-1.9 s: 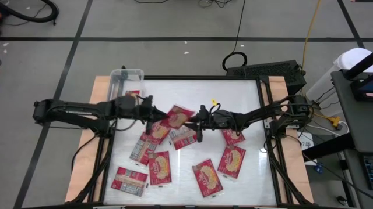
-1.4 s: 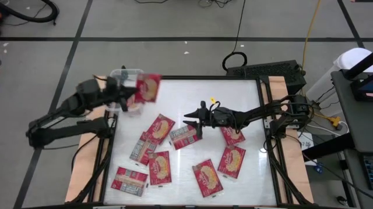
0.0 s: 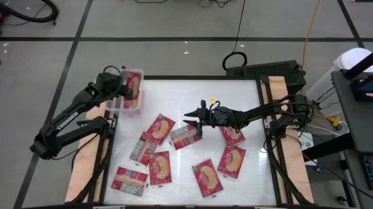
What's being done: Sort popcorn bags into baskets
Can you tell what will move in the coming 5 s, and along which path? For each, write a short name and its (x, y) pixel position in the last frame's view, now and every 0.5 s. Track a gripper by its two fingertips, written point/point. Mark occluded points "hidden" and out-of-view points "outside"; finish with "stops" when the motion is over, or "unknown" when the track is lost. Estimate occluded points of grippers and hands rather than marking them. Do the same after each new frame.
red popcorn bag: (132, 85) (133, 90) (132, 92) (132, 96) stops
robot's left gripper: (127, 87)/(128, 87) (127, 90)/(128, 91) (127, 92)/(128, 92) (128, 92)/(129, 92) (127, 86)/(132, 88) (147, 95)/(149, 98) (154, 115)/(155, 119) (151, 131)/(152, 135) (148, 134)/(150, 137) (143, 132)/(147, 135) (146, 133)/(150, 137)
robot's right gripper: (183, 120)/(184, 115) (183, 120)/(184, 115) (183, 120)/(184, 115) (183, 120)/(184, 115) (183, 120)/(184, 115) (186, 123)/(187, 119) (189, 128)/(191, 124) (189, 125)/(190, 121) (193, 129)/(194, 125) (193, 136)/(194, 131) (193, 138)/(193, 133)

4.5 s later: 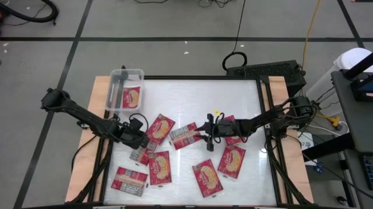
red popcorn bag: (160, 129) (161, 129) (167, 130) (174, 128) (177, 126) (178, 127) (179, 128) (182, 126) (183, 115) (184, 107) (184, 105)
robot's left gripper: (143, 132)/(147, 135) (146, 133)/(150, 137) (154, 134)/(154, 134) (163, 124)/(163, 124) (167, 118)/(168, 119) (163, 119)/(167, 124) (165, 125)/(168, 131) (172, 127)/(172, 128) (171, 111)/(171, 111) (172, 105)/(172, 105) (172, 103)/(172, 103)
robot's right gripper: (193, 136)/(194, 131) (193, 138)/(193, 133) (192, 132)/(193, 128) (191, 126)/(193, 122) (189, 128)/(191, 124) (190, 130)/(191, 126) (189, 130)/(191, 126) (190, 128)/(192, 124) (190, 126)/(192, 123) (187, 114)/(189, 111) (185, 106)/(186, 103)

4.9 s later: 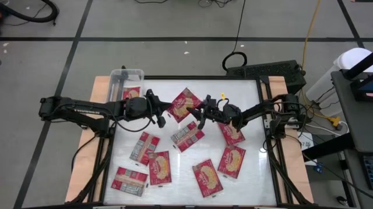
red popcorn bag: (184, 105) (183, 106) (182, 111) (182, 114) (182, 117) (171, 108) (156, 96) (140, 84) (130, 80) (131, 88) (130, 93)
robot's left gripper: (172, 104)/(172, 104) (170, 105)/(171, 107) (160, 97)/(164, 105) (167, 107)/(170, 116) (176, 111)/(178, 120) (176, 114)/(176, 115) (159, 105)/(159, 106) (132, 83)/(132, 83) (124, 82)/(125, 82) (127, 90)/(128, 91) (128, 93)/(129, 93)
robot's right gripper: (186, 108)/(187, 104) (184, 106)/(185, 105) (183, 111)/(184, 110) (184, 116)/(184, 115) (184, 116)/(184, 115) (183, 116)/(183, 114) (184, 114)/(185, 109) (183, 127)/(183, 120) stops

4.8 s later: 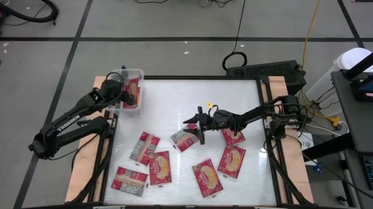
red popcorn bag: (187, 136) (187, 136) (187, 136) (187, 136) (187, 136) (187, 136) (188, 136) (189, 135) (190, 132) stops
robot's left gripper: (127, 92)/(128, 93) (128, 94)/(131, 95) (126, 88)/(133, 91) (143, 91)/(146, 96) (155, 108)/(156, 113) (169, 134)/(168, 142) (175, 138)/(174, 147) (176, 141)/(175, 146) (179, 139)/(179, 140) (181, 129)/(181, 129) (183, 128)/(183, 128)
robot's right gripper: (183, 130)/(183, 123) (183, 129)/(182, 122) (183, 129)/(183, 123) (184, 132)/(185, 126) (192, 142)/(193, 136) (193, 145)/(194, 139) (193, 145)/(194, 139) (192, 145)/(194, 139) (191, 145)/(192, 139) (195, 141)/(197, 134) (194, 140)/(197, 131)

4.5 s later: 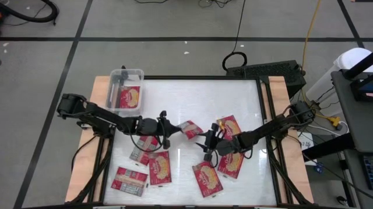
red popcorn bag: (190, 129) (189, 129) (189, 129) (188, 129) (184, 127) (183, 130) (181, 131) (179, 125) (176, 120) (181, 122) (181, 124)
robot's left gripper: (181, 129)/(181, 129) (183, 128)/(183, 128) (184, 130)/(184, 130) (181, 122)/(181, 130) (182, 122)/(183, 132) (184, 128)/(184, 128) (176, 129)/(176, 129) (162, 116)/(162, 117) (166, 118)/(166, 119) (173, 121)/(173, 122) (172, 121)/(172, 125)
robot's right gripper: (195, 141)/(197, 134) (194, 140)/(197, 131) (193, 134)/(194, 132) (196, 132)/(196, 132) (194, 131)/(194, 130) (194, 131)/(194, 130) (196, 132)/(197, 129) (188, 134)/(190, 128) (184, 125)/(186, 118) (185, 128)/(185, 124) (185, 127)/(185, 126)

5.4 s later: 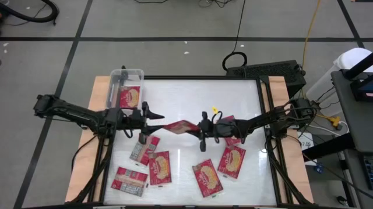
red popcorn bag: (182, 127) (183, 130) (183, 132) (184, 132) (184, 132) (179, 126) (157, 105) (138, 89) (132, 94) (129, 97) (129, 98)
robot's left gripper: (165, 118)/(164, 126) (177, 125)/(177, 133) (178, 127)/(177, 135) (176, 126)/(176, 133) (180, 130)/(180, 132) (175, 129)/(175, 130) (153, 102)/(153, 102) (131, 83)/(132, 84) (129, 86)/(129, 86) (131, 89)/(132, 89) (139, 91)/(140, 91)
robot's right gripper: (186, 130)/(186, 130) (187, 132)/(187, 132) (188, 136)/(188, 136) (188, 136)/(188, 136) (188, 135)/(188, 135) (189, 132)/(190, 128) (191, 134)/(193, 129) (191, 138)/(193, 133) stops

